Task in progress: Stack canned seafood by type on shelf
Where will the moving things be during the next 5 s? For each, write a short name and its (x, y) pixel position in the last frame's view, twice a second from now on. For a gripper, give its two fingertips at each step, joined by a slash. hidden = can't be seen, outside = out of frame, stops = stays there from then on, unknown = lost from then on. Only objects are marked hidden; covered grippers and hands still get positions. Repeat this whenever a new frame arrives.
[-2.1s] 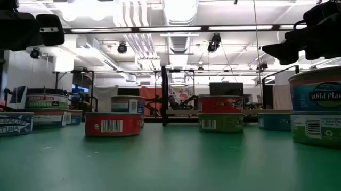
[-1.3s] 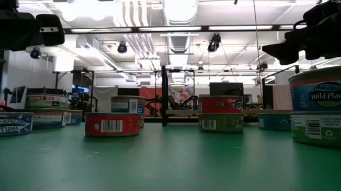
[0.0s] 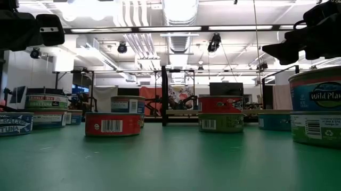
robot's left gripper: (34, 24)/(34, 24) (34, 24)/(34, 24) (34, 24)/(34, 24) outside outside (89, 20)/(89, 20) (100, 50)/(100, 50) (105, 60)/(105, 60) (128, 76)/(128, 76) (131, 86)/(131, 85) (128, 85)/(127, 82)
robot's right gripper: (285, 47)/(263, 58) (285, 47)/(263, 58) (285, 47)/(263, 58) (282, 23)/(261, 43) (272, 27)/(259, 50) (265, 20)/(253, 45) (245, 16)/(238, 39) (238, 23)/(232, 43) (239, 25)/(233, 44) (240, 28)/(233, 47) (240, 30)/(234, 49)

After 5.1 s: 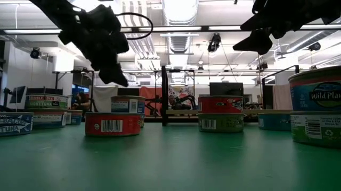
blue-labeled tuna can: (128, 105) (128, 105) (124, 101) (121, 97) stops
robot's left gripper: (126, 87)/(125, 85) (120, 93)/(120, 93) (113, 100)/(113, 100) (108, 103)/(108, 103) (97, 102)/(97, 102) (109, 60)/(109, 60) (121, 64)/(121, 64) (127, 71)/(127, 71) (130, 71)/(123, 70) (134, 74)/(118, 73) (135, 78)/(119, 77)

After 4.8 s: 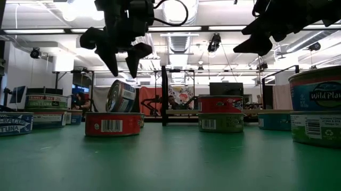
blue-labeled tuna can: (121, 98) (121, 98) (121, 98) (119, 98) (118, 98) (120, 91) (159, 43) (201, 28) (204, 46) (197, 70) (193, 85)
robot's left gripper: (134, 77)/(117, 76) (135, 81)/(118, 80) (134, 86)/(118, 84) (130, 94)/(114, 92) (125, 97)/(112, 95) (127, 88)/(118, 86) (163, 46)/(157, 37) (199, 35)/(205, 23) (194, 59)/(200, 45) (191, 84)/(196, 70) (187, 90)/(191, 78)
robot's right gripper: (242, 35)/(234, 51) (242, 35)/(234, 51) (242, 35)/(234, 51) (243, 37)/(235, 53) (243, 37)/(235, 53) (243, 37)/(236, 54) (251, 30)/(239, 51) (266, 1)/(246, 26) (275, 1)/(251, 24) outside/(260, 22) outside/(262, 22)

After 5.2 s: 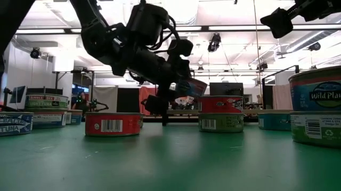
blue-labeled tuna can: (191, 88) (189, 91) (186, 92) (184, 93) (184, 93) (183, 95) (182, 96) (182, 97) (181, 98) (190, 97) (198, 96)
robot's left gripper: (186, 92)/(191, 81) (184, 95)/(188, 84) (182, 96)/(186, 85) (180, 97)/(185, 86) (179, 97)/(183, 86) (178, 98)/(183, 87) (177, 99)/(182, 88) (175, 100)/(182, 86) (175, 101)/(183, 85) (180, 94)/(186, 78) (180, 95)/(188, 79)

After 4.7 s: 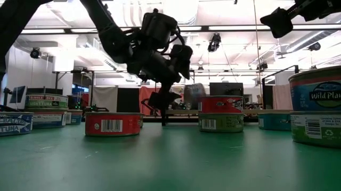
robot's left gripper: (181, 94)/(188, 78) (181, 95)/(189, 79) (193, 74)/(204, 58) (218, 65)/(218, 64) (201, 67)/(201, 67) (200, 74)/(200, 74) (198, 75)/(198, 75) (205, 75)/(205, 75) (202, 78)/(202, 78) (205, 74)/(205, 74) (202, 80)/(202, 80)
robot's right gripper: outside/(262, 21) outside/(263, 24) (296, 5)/(266, 32) (294, 2)/(265, 29) stops

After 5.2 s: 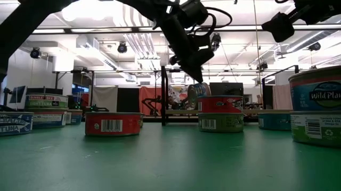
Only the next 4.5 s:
robot's left gripper: (201, 81)/(201, 81) (198, 81)/(198, 81) (197, 71)/(197, 71) (191, 66)/(191, 66) (186, 51)/(186, 51) (183, 63)/(183, 63) (191, 75)/(191, 75) (190, 92)/(190, 92) (194, 93)/(194, 93) (193, 91)/(193, 91)
robot's right gripper: (293, 1)/(263, 28) (293, 1)/(263, 28) (290, 1)/(260, 27) (252, 18)/(241, 37) (238, 48)/(252, 49) (221, 54)/(230, 55) (215, 80)/(215, 80) (206, 90)/(206, 90) (205, 86)/(205, 86) (204, 85)/(204, 85)

